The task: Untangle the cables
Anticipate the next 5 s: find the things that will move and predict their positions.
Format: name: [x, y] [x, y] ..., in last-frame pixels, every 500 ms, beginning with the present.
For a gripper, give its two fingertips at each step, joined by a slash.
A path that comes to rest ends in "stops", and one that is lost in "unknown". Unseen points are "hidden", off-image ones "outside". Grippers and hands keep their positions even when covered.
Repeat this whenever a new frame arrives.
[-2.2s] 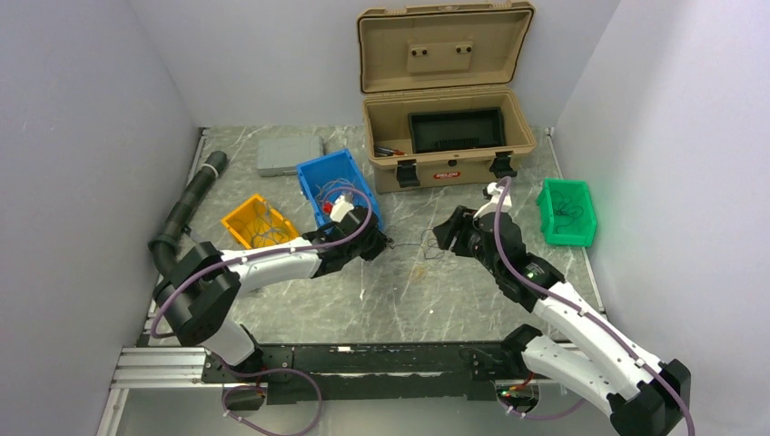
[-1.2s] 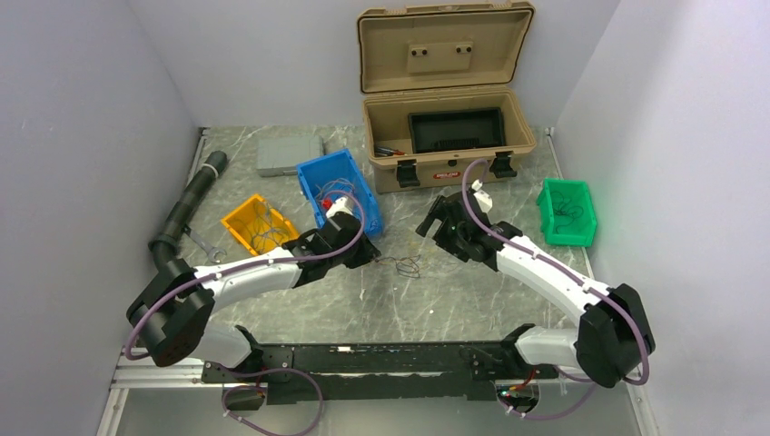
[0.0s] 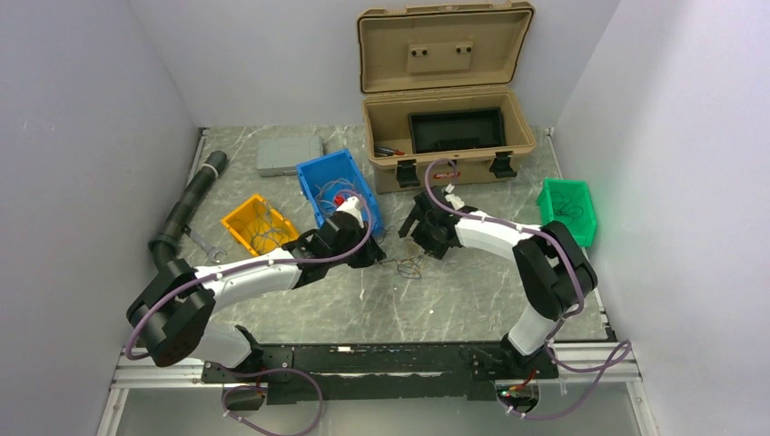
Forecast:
thin black cable: [405, 266] [402, 261] [395, 257] [393, 238] [386, 225] [396, 216] [385, 207] [377, 199] [307, 165] [308, 205] [308, 205]
thin yellow-orange cable: [409, 264] [400, 264] [391, 264] [409, 261] [435, 254] [453, 252] [461, 253] [459, 254] [388, 276] [339, 267] [339, 267]
thin dark purple cable: [407, 266] [401, 260] [388, 255] [367, 249] [362, 248] stops
robot's left gripper: [385, 255]/[385, 255] [394, 240]/[394, 240] [399, 227]/[399, 227] [375, 214]/[375, 214] [323, 177]/[323, 177] [310, 172]/[310, 172] [299, 154]/[299, 154] [300, 147]/[300, 147] [287, 153]/[287, 153] [296, 170]/[296, 170] [295, 170]/[295, 170]
robot's right gripper: [402, 236]/[425, 251] [393, 234]/[410, 247] [392, 245]/[399, 251] [422, 237]/[422, 238] [474, 244]/[474, 244] [494, 246]/[494, 246] [506, 247]/[511, 253] [512, 253]/[523, 268] [517, 254]/[525, 264] [423, 257]/[448, 259] [334, 293]/[360, 282]

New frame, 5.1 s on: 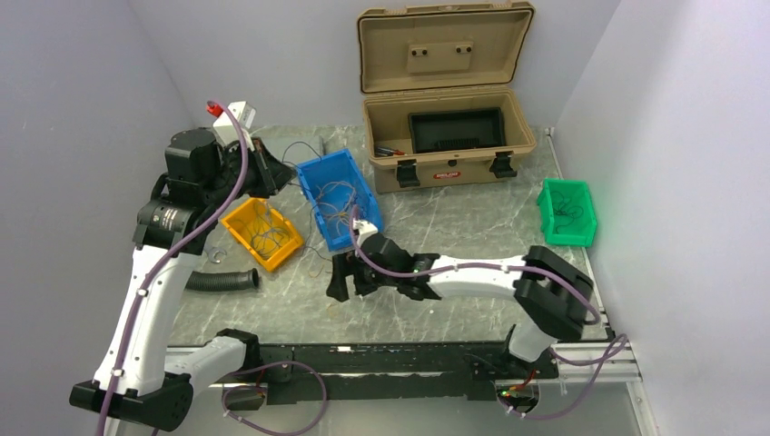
thin black cable: [308, 205] [294, 197] [256, 173] [247, 205] [281, 209] [298, 242] [301, 249] [311, 265] [328, 289] [338, 290] [344, 291]
thin yellow-orange cable: [339, 267] [371, 265] [475, 229] [494, 241] [449, 258] [424, 267] [424, 267] [430, 259] [442, 247] [442, 247] [468, 244]
thin dark purple cable: [357, 247] [359, 246] [362, 245] [362, 245] [362, 245] [362, 245] [363, 234] [428, 182] [546, 133] [551, 211] [535, 194]
robot's left gripper: [295, 171]/[295, 171] [283, 171]/[283, 171] [233, 172]/[233, 172] [221, 180]/[221, 180] [268, 185]/[268, 185] [279, 203]/[279, 203] [279, 208]/[279, 208] [283, 210]/[283, 210] [328, 222]/[328, 222] [357, 231]/[357, 231] [362, 233]/[362, 233]
robot's right gripper: [328, 291]/[353, 281] [345, 289]/[346, 289] [479, 238]/[480, 239] [508, 237]/[509, 237] [415, 247]/[441, 244] [374, 242]/[392, 237] [367, 238]/[367, 238] [386, 170]/[386, 170] [557, 112]/[557, 112] [536, 192]/[537, 193] [584, 155]/[584, 155]

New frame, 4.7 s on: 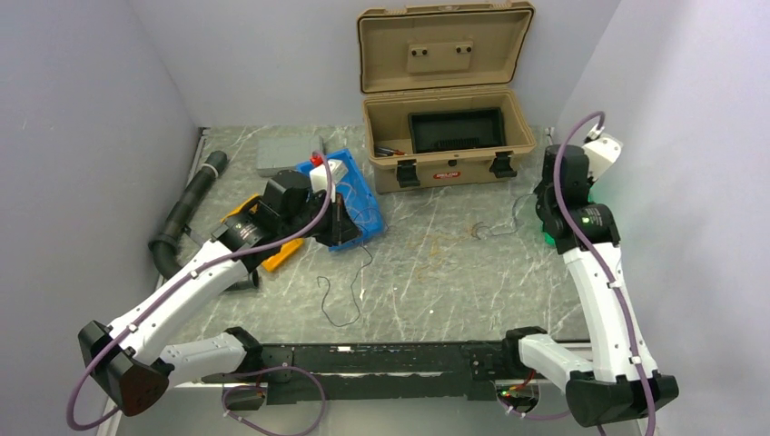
thin black cable: [344, 291] [344, 291] [344, 291] [364, 277] [386, 264] [386, 283] [377, 302] [374, 305] [371, 307] [380, 302] [444, 259]
thin yellow-orange cable: [442, 247] [493, 242] [518, 205] [514, 211] [509, 216] stops
thin dark purple cable: [505, 222] [563, 169] [577, 135] [531, 171] [492, 223] [478, 242] [479, 235] stops
robot's left gripper: [361, 233]/[361, 233] [361, 232]/[361, 232] [364, 229]/[364, 229] [384, 221]/[384, 221] [374, 178]/[374, 178] [388, 244]/[388, 244] [378, 289]/[378, 289] [375, 293]/[375, 293] [369, 296]/[369, 296] [353, 281]/[379, 290] [333, 250]/[361, 258]
robot's right gripper: [560, 184]/[560, 185] [602, 115]/[602, 115] [633, 72]/[634, 73] [561, 107]/[561, 108] [441, 194]/[469, 196] [426, 245]/[453, 243] [397, 298]/[423, 291] [368, 327]/[398, 312] [371, 323]/[385, 316] [389, 301]/[390, 301] [456, 228]/[456, 228]

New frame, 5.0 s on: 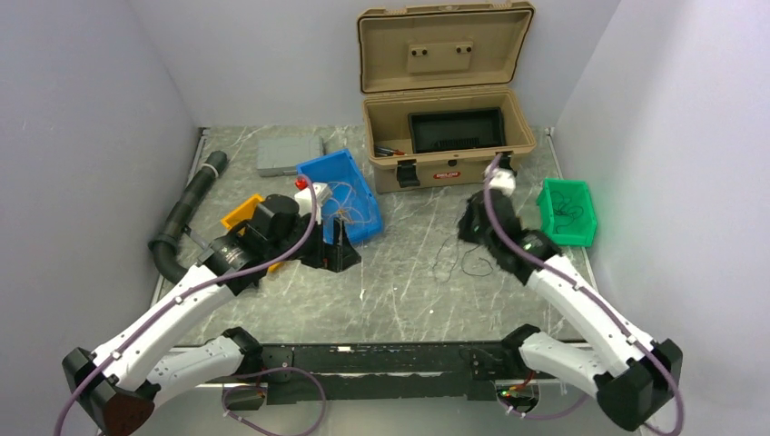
green plastic bin: [567, 212] [567, 212] [567, 212] [567, 212] [562, 213] [557, 228] stops
thin black cable: [450, 255] [547, 204] [569, 197] [568, 206] [560, 215] [556, 229] stops
robot's right gripper: [461, 223]/[462, 223] [554, 180]/[555, 180] [573, 191]/[572, 192] [576, 202]/[576, 203] [551, 217]/[550, 218] [542, 238]/[541, 238] [555, 223]/[555, 224] [556, 230]/[555, 231] [557, 223]/[555, 230] [574, 197]/[569, 223] [506, 190]/[530, 211]

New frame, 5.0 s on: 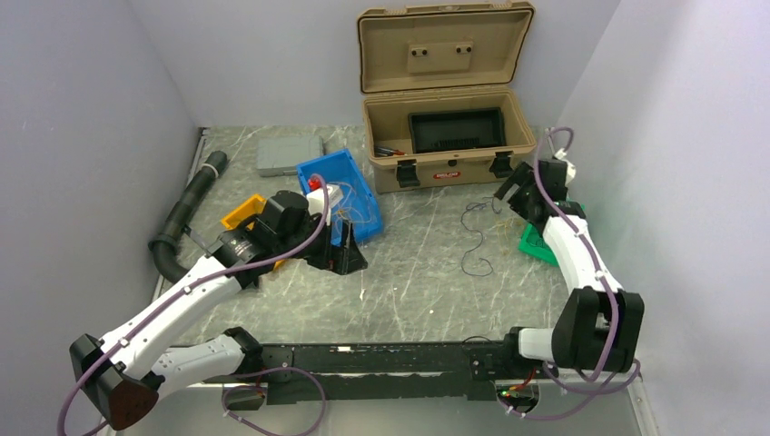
thin yellow-orange cable: [507, 217] [507, 217] [494, 224] [468, 203] [448, 200] [444, 187] [450, 168] [460, 138] [472, 75] [463, 99] [393, 138]
thin dark purple cable: [479, 235] [479, 235] [476, 238] [471, 242] [462, 244] [453, 247] [457, 249] [460, 259] [410, 283] [387, 283] [344, 286]
robot's left gripper: [339, 254]/[366, 264] [341, 257]/[367, 267] [336, 257]/[362, 269] [337, 251]/[362, 267] [344, 244]/[367, 261] [367, 229]/[391, 250] [413, 205]/[436, 231] [451, 238]/[451, 238] [390, 287]/[390, 287] [367, 257]/[367, 257] [329, 270]/[329, 270]
robot's right gripper: [500, 193]/[526, 212] [485, 222]/[511, 233] [495, 230]/[495, 230] [466, 174]/[467, 174] [449, 182]/[449, 182] [447, 165]/[447, 165] [455, 137]/[455, 137] [472, 99]/[472, 99] [517, 35]/[517, 35] [461, 77]/[461, 78] [390, 119]/[390, 119]

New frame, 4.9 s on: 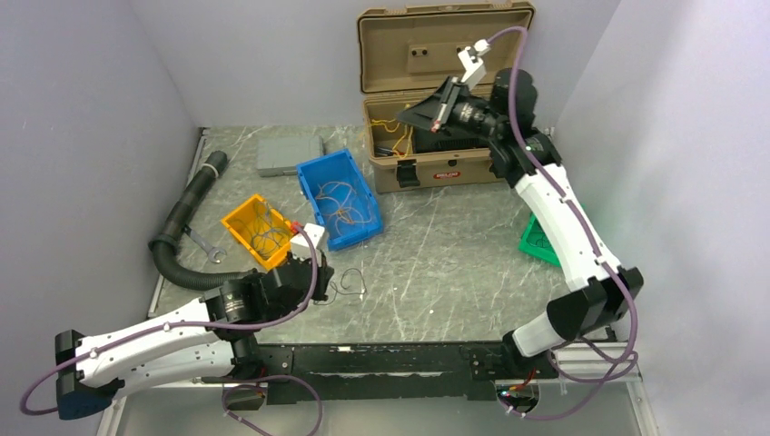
thin yellow-orange cable: [396, 135] [370, 159] [353, 155] [341, 133] [331, 122] [331, 167] [338, 196] [342, 207] stops
thin dark purple cable: [347, 285] [323, 294] [313, 298] [310, 299] [308, 300] [308, 300] [308, 300] [309, 300] [334, 285] [367, 264] [385, 271]
robot's left gripper: [332, 269]/[332, 269] [314, 267]/[314, 267] [311, 265]/[311, 265] [311, 265]/[311, 265] [312, 265]/[312, 265] [313, 265]/[313, 265] [313, 265]/[313, 265] [313, 265]/[313, 265] [325, 260]/[325, 260] [378, 235]/[378, 235] [401, 244]/[402, 245]
robot's right gripper: [397, 115]/[397, 115] [361, 141]/[361, 142] [342, 164]/[343, 164] [336, 158]/[336, 158] [339, 107]/[339, 107] [331, 145]/[331, 145] [335, 175]/[335, 175] [339, 203]/[339, 203] [342, 201]/[366, 194] [424, 218]/[454, 217] [427, 263]/[455, 266]

